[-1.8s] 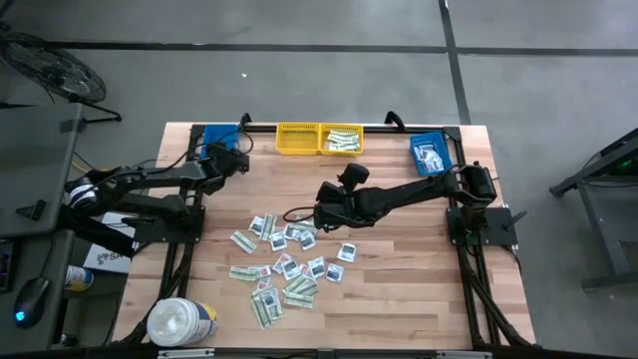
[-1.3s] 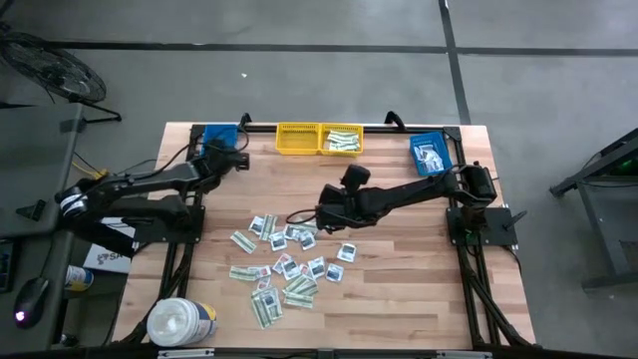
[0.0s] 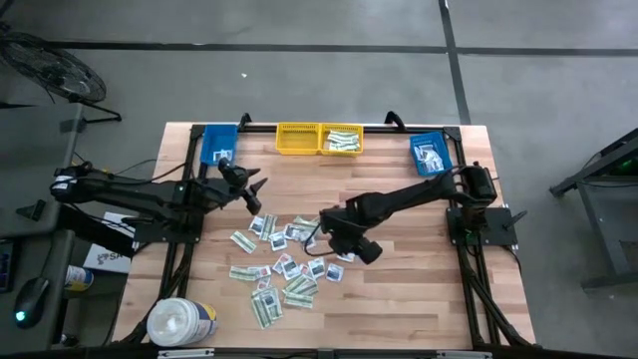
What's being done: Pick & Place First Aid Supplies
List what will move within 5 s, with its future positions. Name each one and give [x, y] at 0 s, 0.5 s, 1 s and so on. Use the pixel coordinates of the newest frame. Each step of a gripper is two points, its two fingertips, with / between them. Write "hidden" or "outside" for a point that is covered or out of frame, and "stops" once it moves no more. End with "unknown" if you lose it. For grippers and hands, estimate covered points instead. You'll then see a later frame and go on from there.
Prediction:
white and blue wipe packet: [347, 252] hidden hidden hidden hidden hidden hidden hidden hidden [353, 249] [355, 242]
robot's right gripper: [350, 251]/[341, 242] [351, 246]/[343, 240] [353, 254]/[347, 249] [352, 249]/[352, 249] [356, 244]/[351, 238] [358, 239]/[349, 234] [353, 247]/[344, 243] [356, 245]/[347, 241] [359, 248]/[352, 243] [361, 248]/[358, 245] [356, 244]/[356, 244]

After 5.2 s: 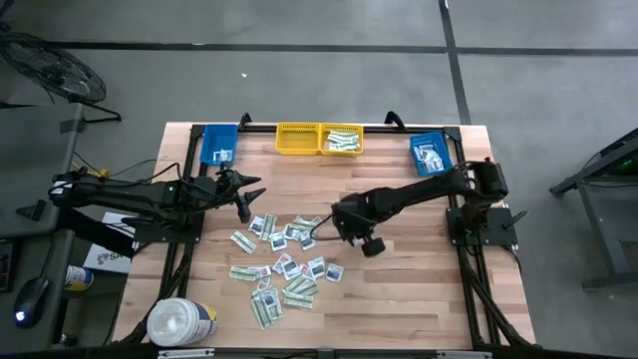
white and blue wipe packet: [356, 237] hidden hidden [420, 153] [421, 154] [423, 154] [426, 154] [426, 154] hidden [426, 154] [426, 154]
robot's right gripper: [355, 233]/[355, 233] [383, 191]/[383, 191] [407, 160]/[407, 160] [429, 145]/[429, 145] [428, 147]/[429, 146] [423, 152]/[429, 149] [409, 160]/[414, 157] [394, 166]/[398, 162] [366, 212]/[365, 205] [364, 244]/[360, 238] [350, 273]/[346, 268]

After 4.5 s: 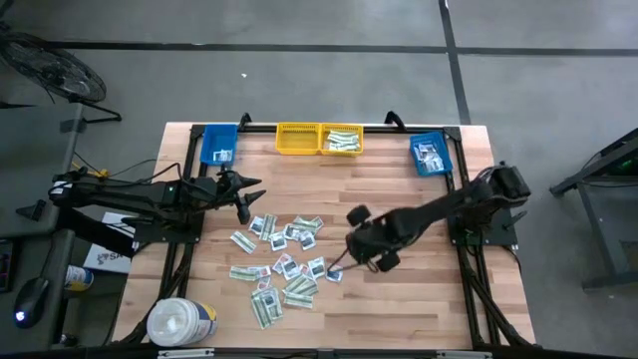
white and blue wipe packet: [334, 272] [334, 272] [334, 272] [334, 272] [333, 272] [331, 271] [331, 266] [329, 248] [302, 226] [285, 217] [278, 211]
robot's left gripper: [261, 180]/[265, 190] [262, 182]/[266, 191] [263, 185]/[266, 194] [263, 185]/[267, 195] [263, 187]/[266, 197] [264, 191]/[267, 200] [263, 191]/[266, 201] [263, 191]/[266, 200] [268, 196]/[269, 206] [269, 201]/[269, 212] [274, 200]/[273, 212]
robot's right gripper: [364, 244]/[360, 238] [350, 273]/[346, 268] [344, 280]/[340, 275] [342, 278]/[338, 273] [339, 276]/[335, 272] [337, 276]/[336, 275] [334, 271]/[334, 271] [337, 256]/[337, 256] [306, 227]/[306, 227] [293, 219]/[293, 219] [284, 213]/[284, 213]

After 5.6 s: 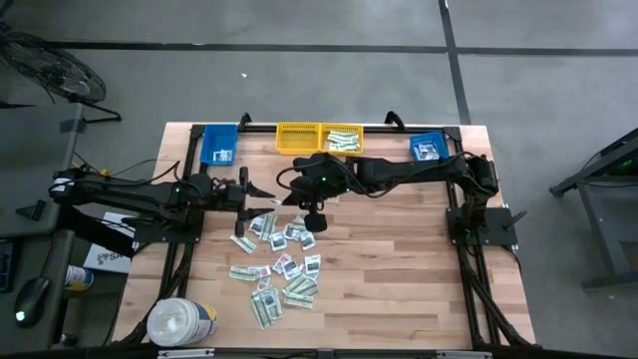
white and blue wipe packet: [277, 202] [277, 201] [276, 199] hidden hidden hidden hidden hidden hidden [218, 157] [218, 157]
robot's left gripper: [275, 197]/[275, 209] [275, 197]/[275, 198] [275, 198]/[275, 198] [256, 159]/[256, 159] [235, 144]/[235, 144] [226, 153]/[226, 153] [228, 155]/[228, 155] [226, 152]/[227, 152] [223, 152]/[233, 154] [239, 158]/[248, 162] [246, 164]/[255, 170]
robot's right gripper: [284, 205]/[284, 205] [281, 204]/[281, 204] [283, 199]/[282, 193] [315, 172]/[318, 158] [339, 173]/[342, 160] [339, 173]/[342, 161] [339, 174]/[342, 162] [338, 176]/[341, 164] [339, 177]/[341, 165] [335, 201]/[336, 190] [328, 216]/[331, 208]

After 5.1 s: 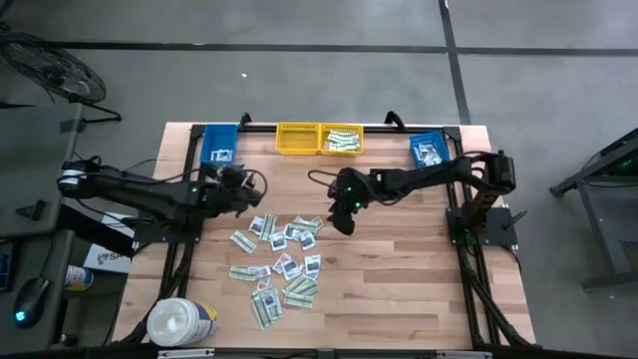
pale green wrapped bandage: [312, 225] [312, 225] [312, 225] [312, 225] [312, 225] [312, 225] [312, 225] [313, 228] [314, 229] [318, 211] [326, 186]
pale green wrapped bandage: [305, 224] [305, 224] [305, 224] [305, 224] [305, 224] [305, 224] [305, 224] [306, 225] [308, 228] [315, 209] [315, 200]
pale green wrapped bandage: [302, 231] [302, 231] [302, 231] [302, 231] [302, 231] [302, 231] [302, 231] [303, 232] [305, 233] [305, 221] [305, 218]
robot's left gripper: [245, 165]/[254, 171] [236, 167]/[244, 175] [242, 174]/[247, 184] [246, 180]/[250, 191] stops
robot's right gripper: [327, 220]/[329, 212] [326, 214]/[329, 208] [325, 223]/[327, 217] [320, 225]/[323, 219] [318, 226]/[321, 221] [315, 226]/[318, 220] [313, 225]/[315, 222] [314, 222]/[315, 221] [319, 224]/[319, 224] [323, 205]/[323, 205] [335, 183]/[335, 182]

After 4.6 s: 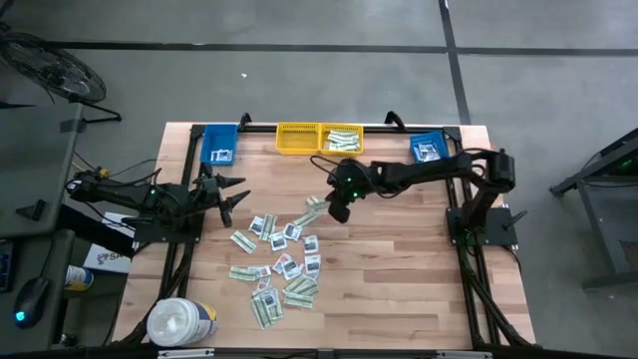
pale green wrapped bandage: [319, 206] [327, 181] [335, 157] [342, 137] [341, 139] [341, 139] [341, 139] hidden [341, 139] stops
pale green wrapped bandage: [317, 204] [315, 199] [312, 194] stops
robot's right gripper: [325, 200]/[325, 200] [338, 172]/[338, 172] [354, 133]/[354, 133] [347, 132]/[347, 132] [346, 135]/[350, 129] [334, 160]/[336, 151] [332, 177]/[331, 168] [326, 184]/[324, 176] [331, 195]/[327, 188] [321, 198]/[317, 190] [321, 204]/[318, 197]

